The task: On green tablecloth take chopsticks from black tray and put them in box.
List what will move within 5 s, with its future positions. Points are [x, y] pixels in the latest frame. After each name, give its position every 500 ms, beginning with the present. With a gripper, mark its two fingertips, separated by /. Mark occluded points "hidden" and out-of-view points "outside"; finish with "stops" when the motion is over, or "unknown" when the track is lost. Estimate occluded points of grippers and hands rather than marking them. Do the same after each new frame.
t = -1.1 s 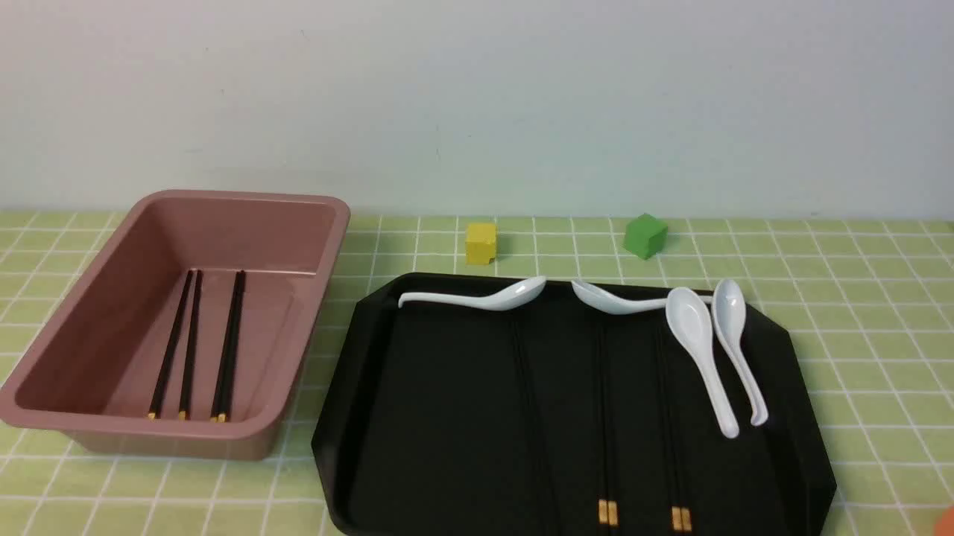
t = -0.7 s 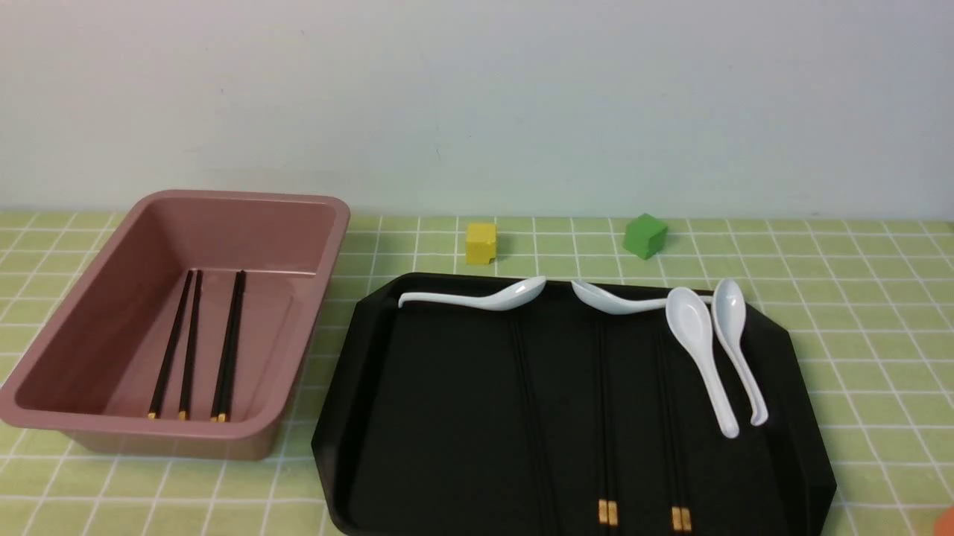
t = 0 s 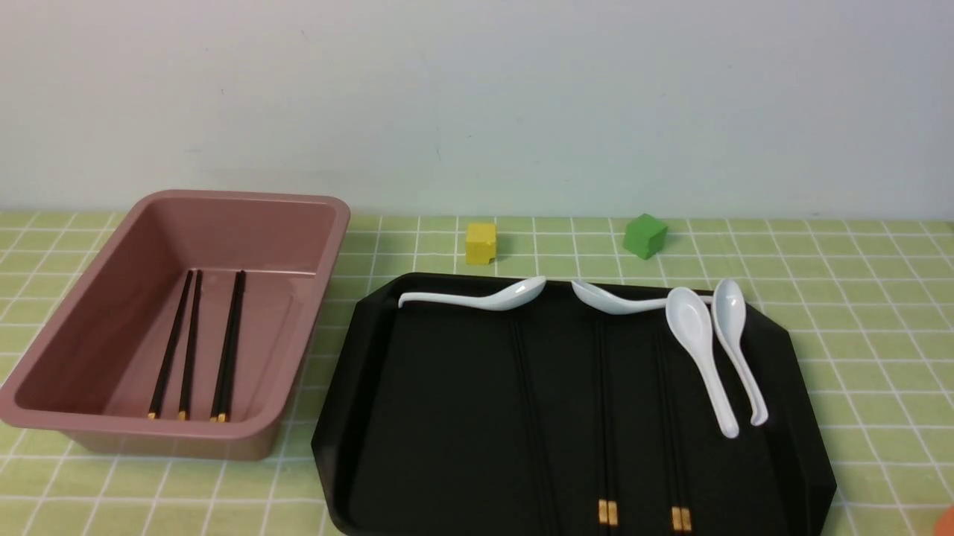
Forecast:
pair of plain black chopsticks: [534, 415] [534, 415] [534, 415] [534, 415] [534, 415] [534, 415] [531, 405] [425, 341] [226, 274] [233, 319] [247, 337]
robot's left gripper: outside outside [65, 423]/[65, 423] outside [471, 440]/[482, 436] [523, 447]/[562, 438] [535, 459]/[545, 458] [460, 318]/[473, 316] [196, 251]/[209, 249] [220, 333]/[246, 331] [137, 293]/[148, 292]

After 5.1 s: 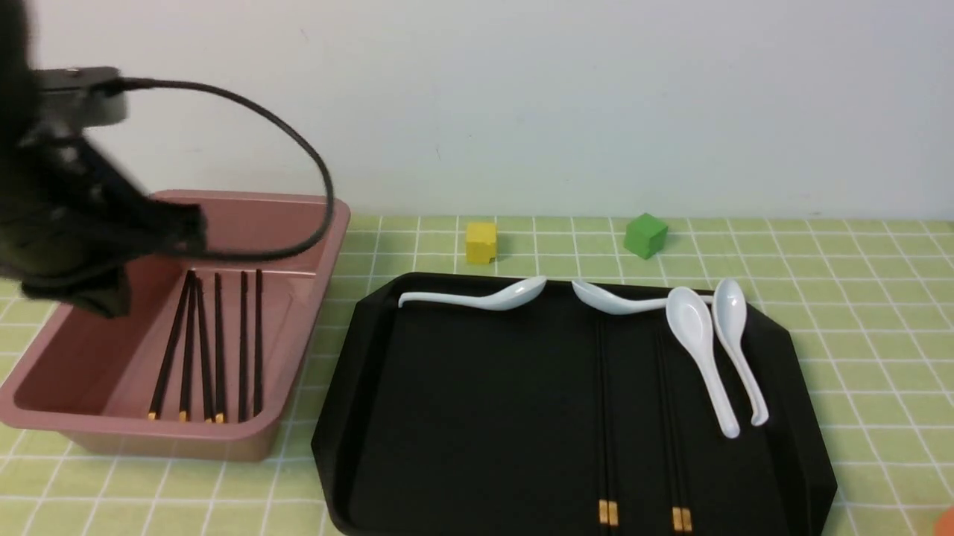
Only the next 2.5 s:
robot's left gripper: [119, 301]/[119, 301] [58, 444]/[58, 444] outside outside outside outside

